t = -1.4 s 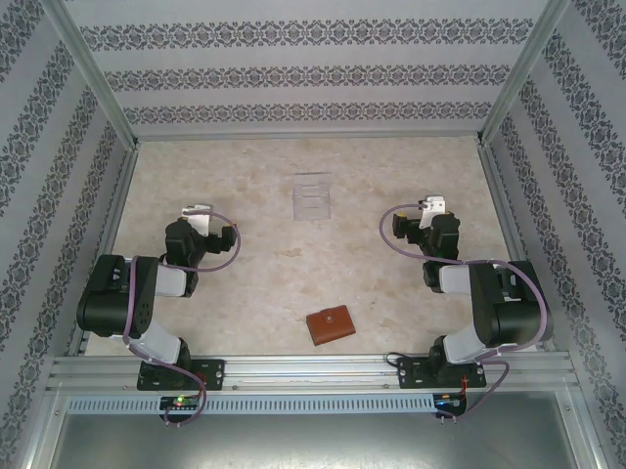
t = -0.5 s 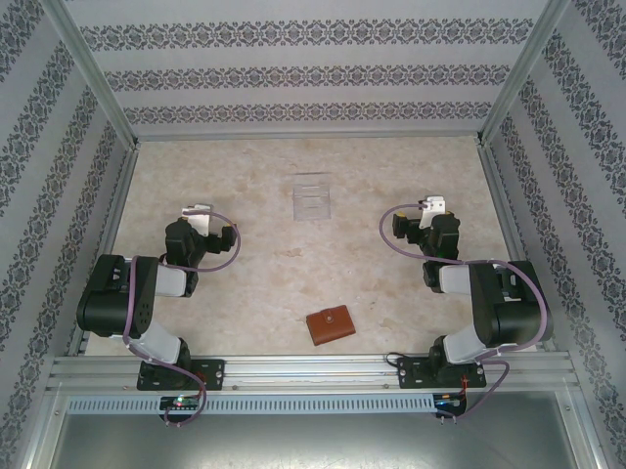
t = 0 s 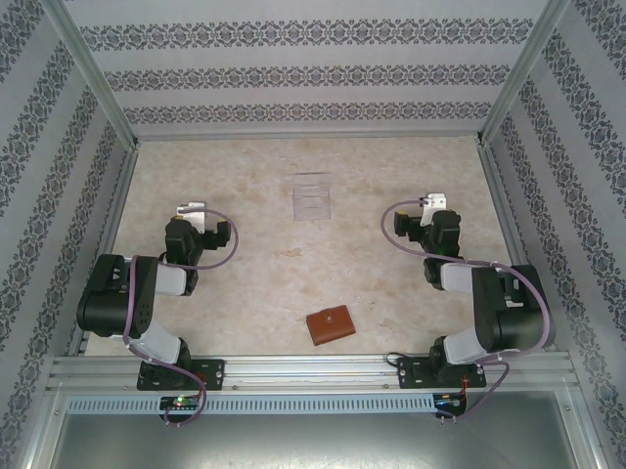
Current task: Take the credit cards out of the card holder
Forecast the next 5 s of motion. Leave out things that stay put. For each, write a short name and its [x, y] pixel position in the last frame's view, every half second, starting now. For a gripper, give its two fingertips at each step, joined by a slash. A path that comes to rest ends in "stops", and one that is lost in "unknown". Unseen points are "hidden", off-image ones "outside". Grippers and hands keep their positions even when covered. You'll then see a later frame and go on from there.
brown leather card holder: [331, 325] [331, 325] [331, 325] [331, 325] [331, 325] [330, 325] [328, 324] [326, 317] [317, 281] [316, 262] [314, 264]
robot's left gripper: [189, 216]/[222, 218] [176, 207]/[211, 204] [196, 209]/[230, 205] [207, 220]/[239, 213] [206, 215]/[238, 209] [212, 214]/[245, 209] [213, 214]/[245, 209] [212, 215]/[244, 211] [214, 217]/[247, 214] [224, 226]/[255, 222] [240, 228]/[271, 224]
robot's right gripper: [403, 211]/[436, 211] [375, 210]/[407, 203] [353, 241]/[378, 240] [335, 265]/[359, 284] [342, 288]/[358, 320] [325, 304]/[344, 335] [322, 307]/[339, 338] [324, 303]/[338, 328] [307, 271]/[333, 282] [301, 259]/[328, 258] [300, 259]/[332, 257]

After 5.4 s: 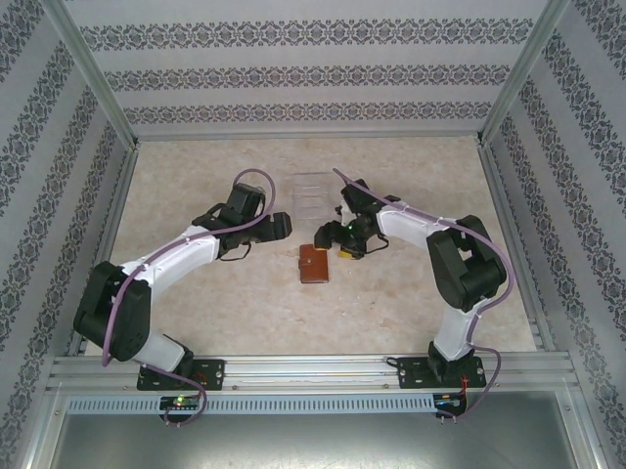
robot's left gripper: [257, 230]/[286, 226] [280, 252]/[298, 249] [300, 256]/[311, 255] [303, 263]/[314, 262] [302, 262]/[314, 263] [300, 262]/[313, 264] [302, 262]/[309, 263] [302, 262]/[307, 263] [288, 265]/[292, 265] [282, 272]/[283, 272] [282, 272]/[282, 271]
robot's right gripper: [317, 248]/[338, 255] [317, 257]/[328, 263] [321, 259]/[327, 262] [321, 261]/[324, 262] [321, 261]/[324, 263] [321, 262]/[324, 263] [321, 262]/[324, 263] [322, 263]/[324, 264] [320, 264]/[328, 268] [311, 260]/[339, 264] [300, 263]/[333, 262]

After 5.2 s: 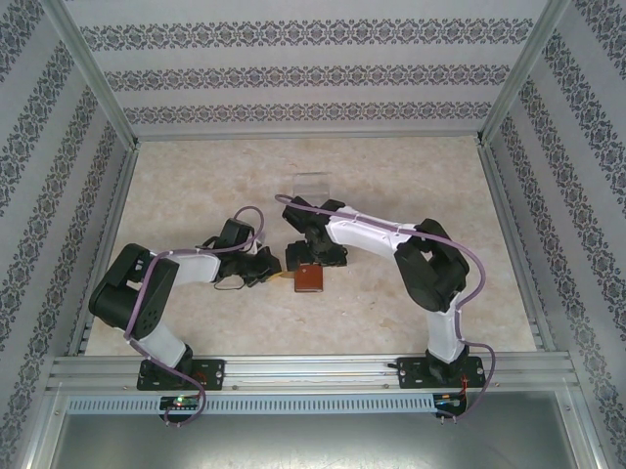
robot's left gripper: [282, 272]/[282, 272] [282, 272]/[282, 271] [282, 272]/[283, 271] [282, 272]/[283, 271] [282, 272]/[283, 271] [282, 271]/[282, 271] [278, 272]/[281, 270] [263, 251]/[274, 246] [281, 246]/[289, 242] [296, 261]/[298, 260] [282, 266]/[283, 266]
robot's right gripper: [297, 268]/[331, 265] [297, 272]/[330, 270] [294, 271]/[327, 270] [297, 270]/[328, 269] [301, 265]/[328, 264] [321, 260]/[334, 260] [330, 262]/[331, 262] [328, 257]/[329, 257] [327, 257]/[328, 257] [330, 262]/[331, 262] [330, 263]/[331, 263]

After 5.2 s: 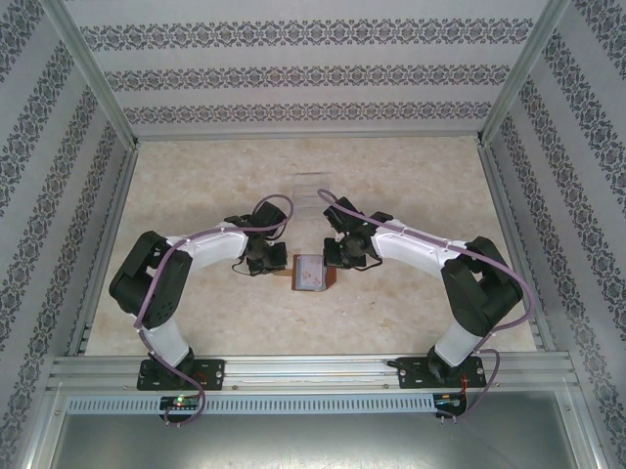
robot's left gripper: [279, 269]/[280, 269] [273, 269]/[274, 269] [270, 269]/[271, 269] [291, 257]/[292, 257] [290, 274]/[290, 274] [290, 274]/[290, 274] [289, 274]/[289, 274] [289, 274]/[289, 274] [289, 273]/[289, 273] [291, 259]/[293, 259] [297, 266]/[303, 266]
robot's right gripper: [331, 263]/[332, 263] [331, 264]/[333, 264] [333, 265]/[334, 265] [333, 265]/[334, 265] [324, 263]/[325, 263] [312, 264]/[313, 264] [332, 265]/[340, 267] [338, 273]/[364, 273] [339, 275]/[368, 272] [336, 262]/[358, 262] [333, 255]/[341, 256]

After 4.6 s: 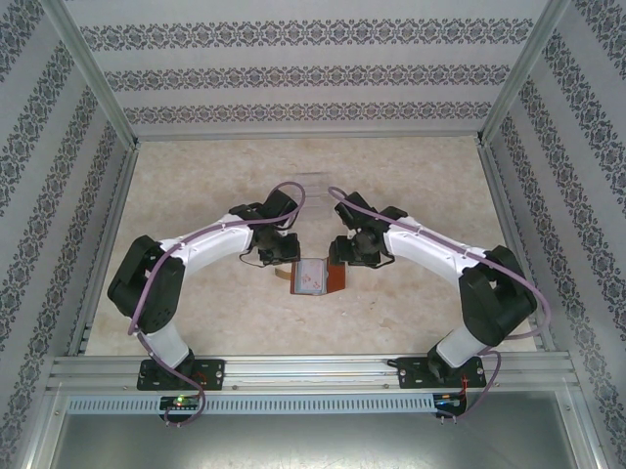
robot's left gripper: [292, 260]/[296, 260] [296, 268]/[302, 267] [298, 269]/[305, 269] [296, 273]/[302, 273] [295, 274]/[301, 274] [296, 274]/[301, 274] [295, 274]/[301, 274] [295, 274]/[301, 274] [295, 273]/[302, 272] [302, 272]/[313, 270] [300, 273]/[310, 272]
robot's right gripper: [337, 260]/[356, 261] [331, 256]/[337, 257] [322, 271]/[326, 273] [327, 276]/[330, 277] [329, 272]/[335, 275] [323, 269]/[328, 271] [323, 271]/[325, 273] [327, 272]/[327, 272] stops

